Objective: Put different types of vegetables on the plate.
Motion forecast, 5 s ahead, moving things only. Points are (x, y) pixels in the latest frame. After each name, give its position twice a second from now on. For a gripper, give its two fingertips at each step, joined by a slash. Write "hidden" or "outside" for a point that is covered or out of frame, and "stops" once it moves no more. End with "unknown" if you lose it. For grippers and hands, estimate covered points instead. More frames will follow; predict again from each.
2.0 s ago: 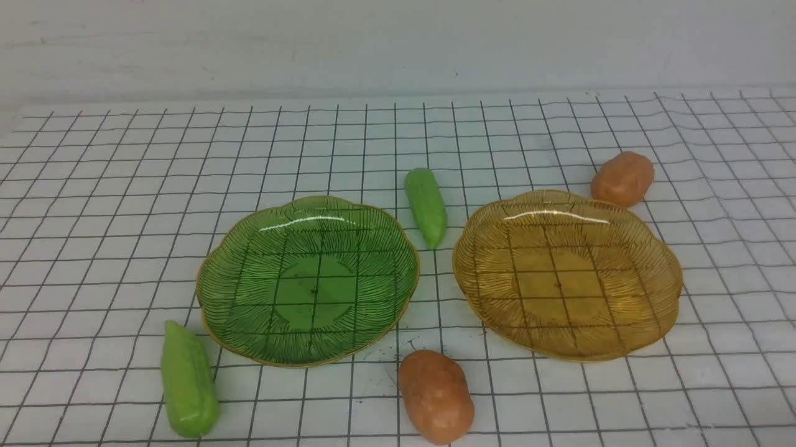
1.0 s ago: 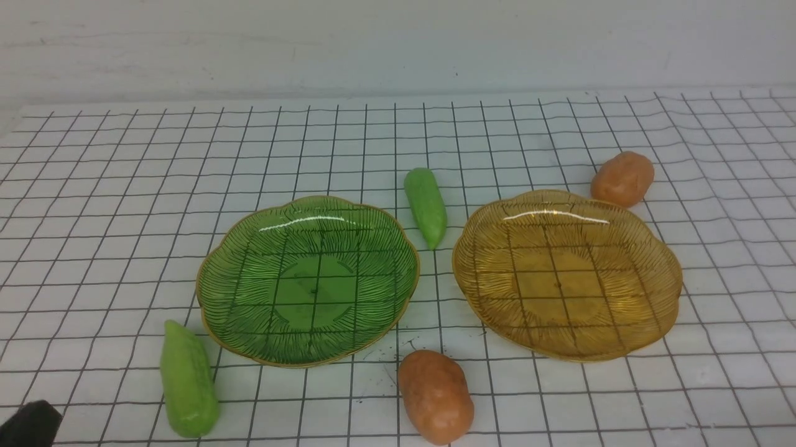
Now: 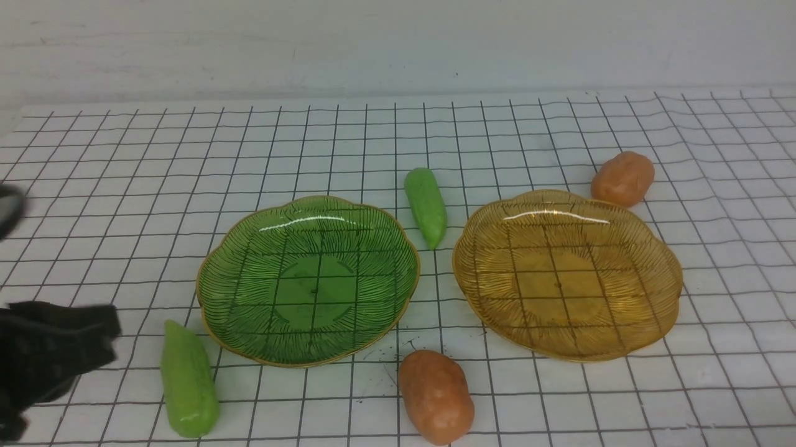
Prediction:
green gourd: (189, 381) (189, 381) (176, 371) (162, 360) (161, 348) (205, 330) (250, 311) (280, 299) stops
brown potato: (435, 395) (435, 395) (435, 395) (435, 395) (436, 394) (440, 392) (444, 390) (471, 360) (566, 237) (604, 257) (597, 253)
robot's left gripper: (95, 308)/(95, 308) (172, 382)/(175, 381) (145, 378)/(201, 369) (163, 402)/(203, 396) (137, 332)/(180, 333) (240, 280)/(276, 282) (247, 290)/(291, 294) (292, 247)/(318, 249) (436, 129)/(448, 130) (426, 189)/(471, 192) (416, 202)/(459, 206)
robot's right gripper: outside outside outside (732, 375)/(732, 375) (635, 343)/(636, 343) (480, 359)/(487, 355) (410, 375)/(455, 351) (428, 386)/(468, 360) (543, 231)/(586, 215) (573, 257)/(623, 253) (572, 215)/(626, 211)

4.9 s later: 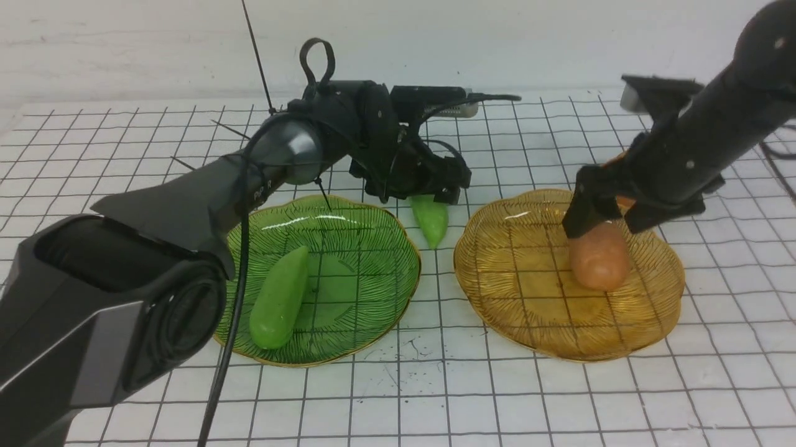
green gourd: (425, 206) (425, 203) (383, 173) (309, 186) (240, 242) (242, 261) (244, 280) (251, 283) stops
brown potato: (599, 253) (585, 252) (581, 253) (580, 253) (580, 253) (580, 253) (580, 253) (558, 256) (545, 256) (540, 255) (536, 255)
brown potato: (623, 180) (623, 180) (623, 180) (623, 180) (622, 180) (640, 145) (668, 142) (621, 234) (622, 242) (618, 255) (608, 258)
robot's left gripper: (416, 196)/(460, 200) (423, 214)/(450, 217) (389, 111)/(421, 121) (281, 189)/(317, 198) (224, 245)/(260, 251) (229, 258)/(264, 264) (231, 273)/(273, 283) (219, 256)/(266, 266) (230, 207)/(230, 207) (189, 139)/(189, 139) (44, 273)/(44, 273)
robot's right gripper: (571, 229)/(626, 225) (590, 135)/(644, 137) (668, 117)/(722, 133) (631, 138)/(675, 159) (608, 157)/(647, 180) (626, 129)/(663, 149) (652, 116)/(699, 128) (588, 232)/(634, 238) (598, 227)/(646, 231) (598, 222)/(655, 230) (678, 97)/(731, 101)

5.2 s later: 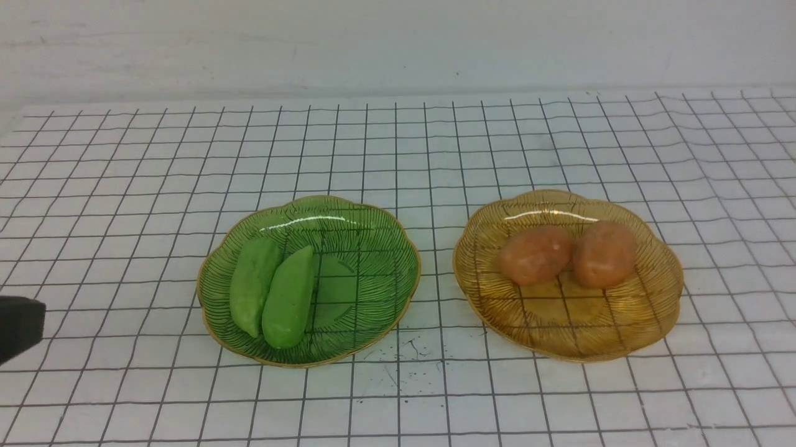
robot's left gripper: (30, 311)/(30, 311) (65, 310)/(65, 310) (54, 317)/(54, 317) (9, 364)/(9, 364) (2, 362)/(2, 362) (12, 414)/(12, 414) outside stops

